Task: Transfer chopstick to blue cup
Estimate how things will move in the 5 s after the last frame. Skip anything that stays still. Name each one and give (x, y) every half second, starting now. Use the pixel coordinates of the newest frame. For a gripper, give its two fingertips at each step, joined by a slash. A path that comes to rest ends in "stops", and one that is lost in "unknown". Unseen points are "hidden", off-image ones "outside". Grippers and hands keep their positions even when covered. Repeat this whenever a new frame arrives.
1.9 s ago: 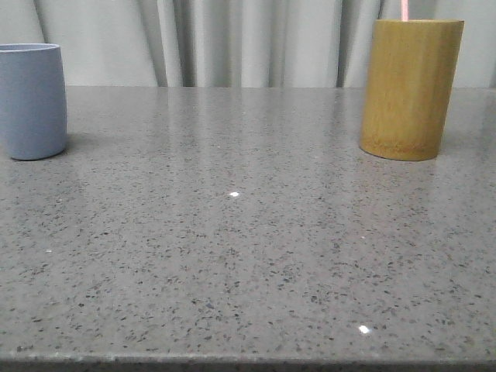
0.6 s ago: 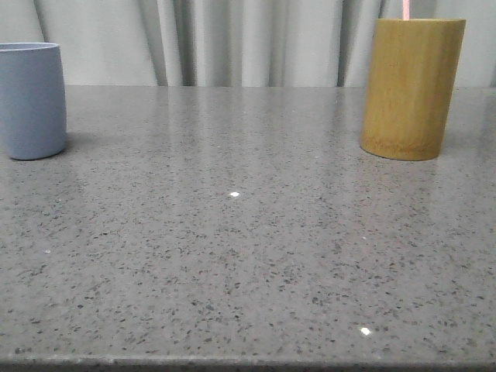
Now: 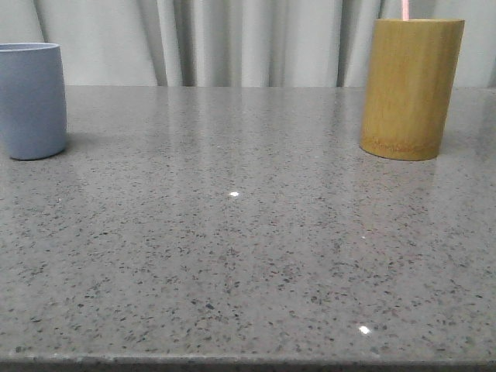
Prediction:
blue cup: (29, 102) (29, 102) (29, 102) (29, 102) (29, 102) (28, 101) (45, 96) (147, 77) (221, 79) (250, 93) (257, 98)
black gripper: outside outside outside outside outside (0, 79)/(12, 74) (19, 85)/(20, 81) (113, 74)/(119, 70) (186, 82)/(193, 78) (210, 85)/(232, 76) (196, 33)/(231, 29)

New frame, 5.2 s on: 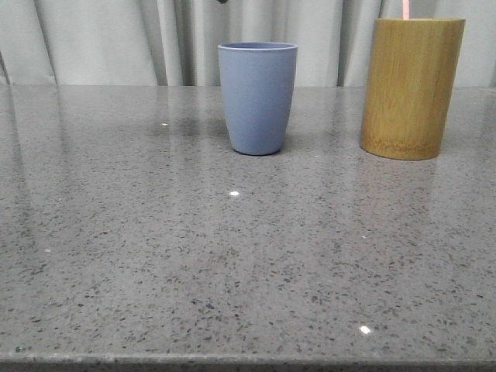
pink chopstick: (406, 35) (406, 35) (406, 35) (406, 35) (406, 35) (408, 30) (414, 19) (419, 9) hidden (259, 8) (250, 25)

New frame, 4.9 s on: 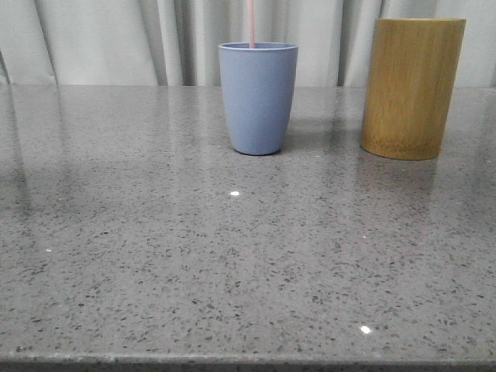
pink chopstick: (251, 23) (247, 33) (242, 35) stops

